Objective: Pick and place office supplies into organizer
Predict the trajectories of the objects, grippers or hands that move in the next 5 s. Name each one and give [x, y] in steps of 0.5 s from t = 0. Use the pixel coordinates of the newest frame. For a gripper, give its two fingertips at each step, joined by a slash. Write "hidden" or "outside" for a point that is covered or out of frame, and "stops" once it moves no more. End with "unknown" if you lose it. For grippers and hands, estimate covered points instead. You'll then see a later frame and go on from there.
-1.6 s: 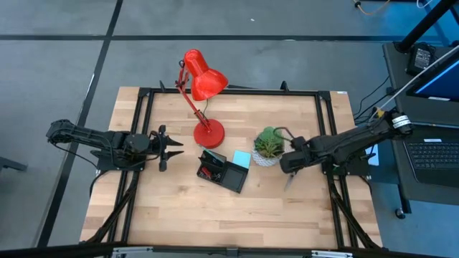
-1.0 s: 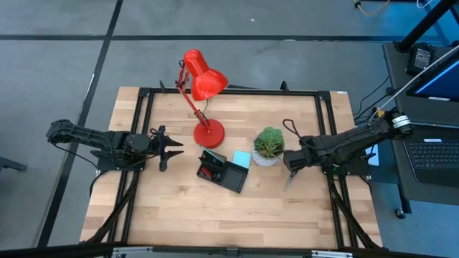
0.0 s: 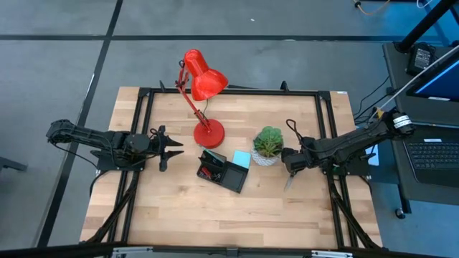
red and black scissors: [293, 173] [293, 173] [293, 173] [293, 173] [293, 174] [295, 175] [297, 177] [289, 186] [254, 172] [217, 154] [205, 152]
robot's right gripper: [295, 159]/[304, 160] [296, 158]/[304, 160] [297, 160]/[305, 162] [293, 158]/[301, 160] [294, 161]/[302, 161] [295, 163]/[300, 163] [295, 163]/[298, 163] [287, 172]/[290, 171] [246, 166]/[248, 164] [207, 148]/[209, 144] [199, 148]/[200, 144]

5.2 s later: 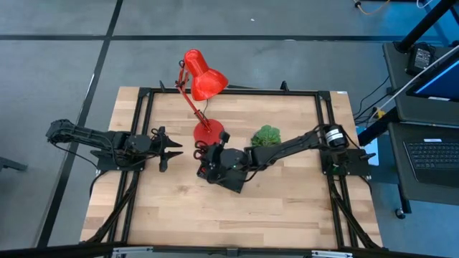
red and black scissors: [204, 153] [204, 156] [204, 156] [205, 156] [203, 156] [202, 156] [197, 155] [184, 154] stops
black desk organizer: [222, 171] [222, 171] [222, 171] [222, 171] [221, 171] [219, 170] [216, 168] [204, 165] stops
potted succulent plant: [265, 145] [265, 145] [265, 145] [265, 145] [265, 143] [264, 141] [263, 139] [263, 137] [264, 134] [266, 132] [268, 129]
robot's left gripper: [183, 147]/[183, 153] [183, 147]/[183, 153] [183, 147]/[183, 153] [183, 149]/[183, 155] [188, 146]/[189, 152] [190, 149]/[192, 154] [188, 158]/[188, 163] [179, 166]/[179, 171] [173, 170]/[173, 175] stops
robot's right gripper: [199, 151]/[200, 147] [199, 156]/[201, 151] [199, 157]/[203, 148] [224, 187]/[227, 178] [244, 190]/[249, 182] [249, 181]/[255, 174] [240, 172]/[246, 166] [229, 163]/[234, 157] [232, 162]/[237, 155] [236, 153]/[242, 148] [237, 166]/[243, 159]

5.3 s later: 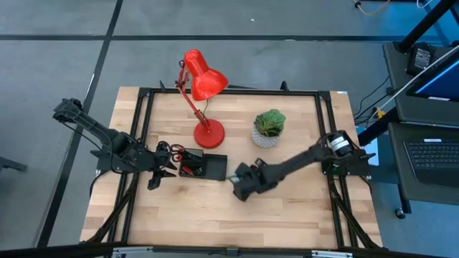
blue sticky note pad: [239, 179] [245, 204] [239, 209] [237, 210] [236, 210] [236, 210] [234, 209] [232, 209] [231, 209] stops
robot's left gripper: [177, 170]/[176, 176] [188, 190]/[185, 196] [208, 203]/[205, 208] [223, 205]/[220, 208] [224, 201]/[221, 203] [225, 200]/[221, 203] [226, 198]/[222, 201] [225, 198]/[221, 201] [224, 200]/[220, 204] stops
robot's right gripper: [244, 183]/[249, 177] [248, 209]/[252, 200] [243, 213]/[245, 204] [241, 215]/[243, 206] [241, 215]/[242, 206] [241, 216]/[242, 206] [238, 214]/[239, 205] [235, 212]/[236, 203] [235, 209]/[236, 200] [234, 205]/[237, 196] [235, 197]/[239, 190]

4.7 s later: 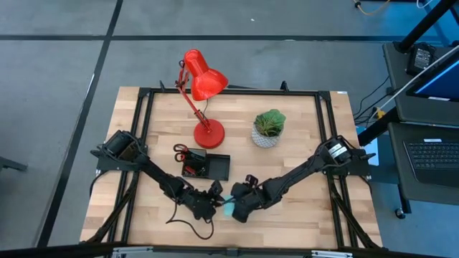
robot's left gripper: [222, 201]/[219, 205] [222, 201]/[218, 206] [219, 203]/[216, 208] [220, 199]/[218, 205] [218, 208]/[217, 214] [217, 214]/[216, 220] [218, 214]/[217, 220] [220, 202]/[217, 207] [219, 203]/[216, 209] [219, 205]/[217, 210] [223, 204]/[220, 209]
robot's right gripper: [235, 199]/[239, 191] [235, 197]/[239, 190] [235, 197]/[235, 187] [238, 202]/[232, 196] [239, 210]/[230, 205] [240, 213]/[232, 209] [237, 211]/[231, 204] [236, 213]/[230, 206] [237, 210]/[230, 203] [237, 205]/[231, 198] [236, 205]/[230, 197]

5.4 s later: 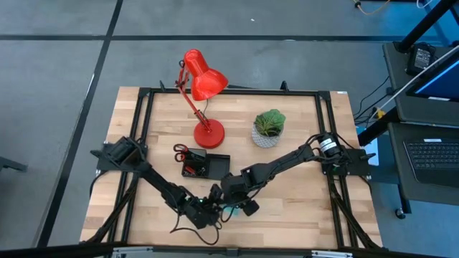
robot's left gripper: [226, 202]/[224, 207] [228, 201]/[226, 205] [230, 202]/[228, 205] [233, 203]/[231, 207] [227, 202]/[226, 205] [232, 203]/[231, 206] [234, 204]/[233, 206] [231, 204]/[230, 206] [229, 208]/[228, 209] [229, 207]/[229, 207] [227, 205]/[227, 205]
robot's right gripper: [234, 205]/[229, 198] [235, 206]/[230, 198] [234, 206]/[229, 199] [234, 206]/[229, 199] [235, 206]/[229, 199] [234, 206]/[229, 199] [234, 206]/[229, 199] [234, 206]/[229, 199] [234, 206]/[229, 198] [235, 206]/[230, 198] [245, 205]/[240, 196]

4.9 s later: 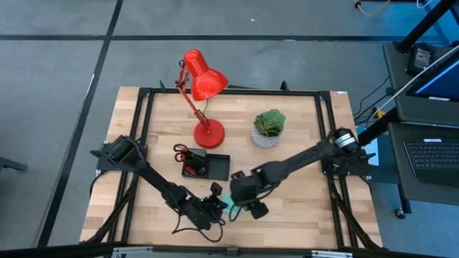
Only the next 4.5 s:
blue sticky note pad: [229, 203] [224, 188] [220, 174] [217, 168] stops
robot's left gripper: [228, 207]/[228, 207] [223, 190]/[223, 190] [219, 176]/[219, 176] [214, 167]/[214, 167] [217, 170]/[217, 170] [217, 170]/[217, 172] [217, 173]/[217, 177] [213, 164]/[213, 169] [192, 151]/[192, 155] [185, 136]/[186, 140]
robot's right gripper: [242, 207]/[237, 199] [254, 202]/[251, 192] [257, 199]/[255, 189] [257, 199]/[255, 189] [256, 197]/[254, 188] [256, 197]/[254, 188] [256, 197]/[254, 188] [258, 199]/[255, 189] [280, 184]/[276, 175] [288, 172]/[285, 163]

